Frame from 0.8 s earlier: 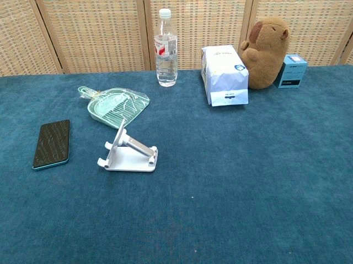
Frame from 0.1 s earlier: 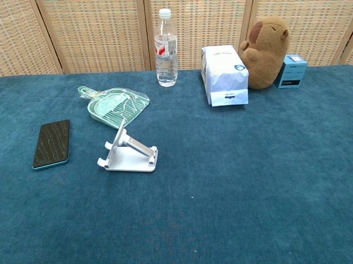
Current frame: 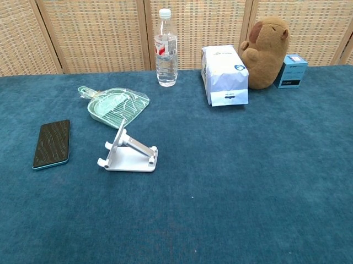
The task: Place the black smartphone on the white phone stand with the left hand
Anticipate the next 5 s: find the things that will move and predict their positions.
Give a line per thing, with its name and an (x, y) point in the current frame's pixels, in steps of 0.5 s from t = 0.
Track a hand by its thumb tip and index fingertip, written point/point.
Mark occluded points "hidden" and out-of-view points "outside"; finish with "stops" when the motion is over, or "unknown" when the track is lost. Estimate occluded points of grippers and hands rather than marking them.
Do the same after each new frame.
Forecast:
black smartphone with blue back: (52, 144) (52, 144) (52, 144) (52, 144) (60, 142) (66, 141) (70, 140) (70, 140) (70, 140) (68, 141) (69, 133)
five-fingered robot hand: outside (0, 137)/(20, 85) (18, 156)/(51, 102) (28, 163)/(57, 109) (44, 164)/(74, 109) (60, 155)/(90, 102) (65, 150)/(97, 101) (59, 153)/(93, 110) (63, 159)/(99, 119) (63, 160)/(89, 134) (65, 150)/(88, 122)

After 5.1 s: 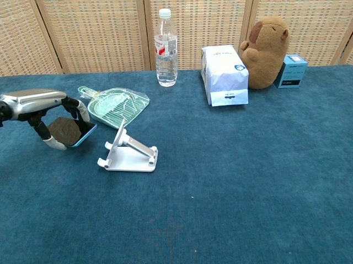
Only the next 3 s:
black smartphone with blue back: (69, 131) (73, 104) (78, 106) (93, 118) (96, 125) (119, 128) (119, 128)
five-fingered robot hand: (66, 148)/(88, 120) (74, 118)/(92, 84) (74, 120)/(92, 86) (91, 124)/(105, 95) (95, 130)/(108, 102) (90, 127)/(100, 72) (49, 104)/(62, 35)

